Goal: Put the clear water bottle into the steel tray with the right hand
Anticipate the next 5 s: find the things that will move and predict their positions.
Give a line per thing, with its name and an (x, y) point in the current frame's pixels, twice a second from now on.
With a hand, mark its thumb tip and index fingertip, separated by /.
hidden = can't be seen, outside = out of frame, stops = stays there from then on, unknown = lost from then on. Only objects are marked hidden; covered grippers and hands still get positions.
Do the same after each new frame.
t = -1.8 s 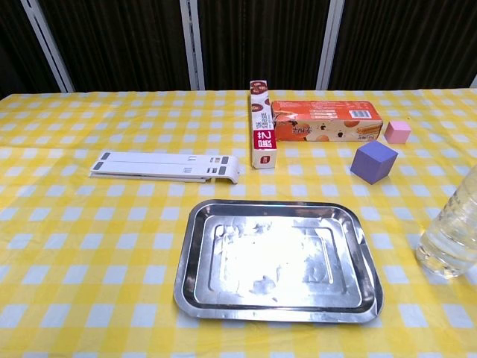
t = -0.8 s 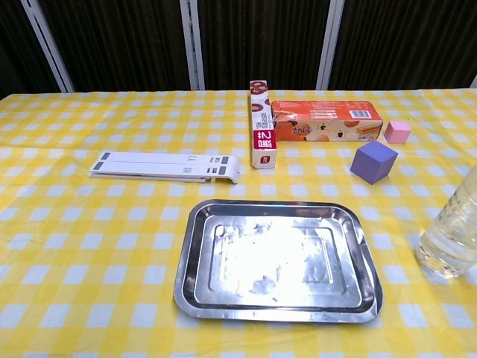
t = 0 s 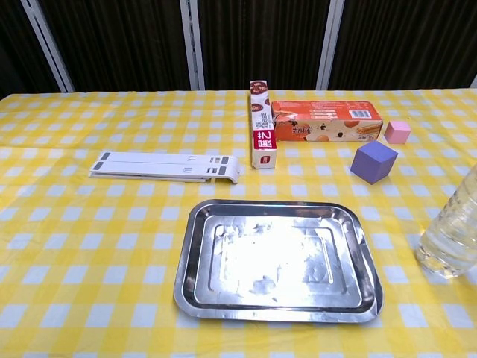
clear water bottle with white cap: (458, 224) (458, 224) (459, 223) (456, 209) (423, 172) (370, 148) (357, 114) (375, 70) (371, 129) (379, 112) (403, 46)
right robot hand: outside (465, 239)/(439, 176) (451, 222)/(440, 191) (433, 201)/(430, 189) (381, 181)/(380, 169) (312, 176)/(315, 163) (302, 136)/(304, 125) (321, 77)/(322, 66) (322, 145)/(323, 133) outside outside

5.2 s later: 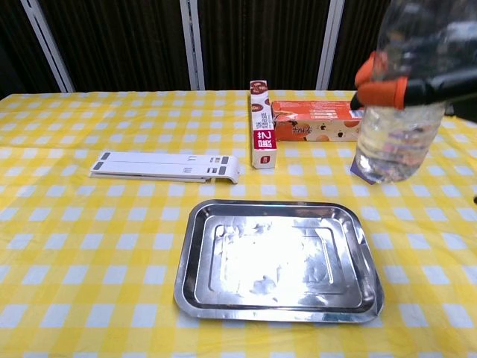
clear water bottle with white cap: (411, 79) (425, 127) (470, 183) (394, 139) (427, 140) (468, 188) (370, 174) (327, 177) (323, 204) (323, 213) (342, 217)
right robot hand: (358, 93)/(356, 81) (369, 163)/(367, 151) (467, 152)/(461, 140) (337, 177)/(335, 163) (377, 169)/(376, 157) (464, 157)/(458, 145) (334, 188)/(334, 174) (282, 207)/(285, 192) (281, 230)/(284, 214) (279, 245)/(285, 225) (311, 257)/(302, 209)

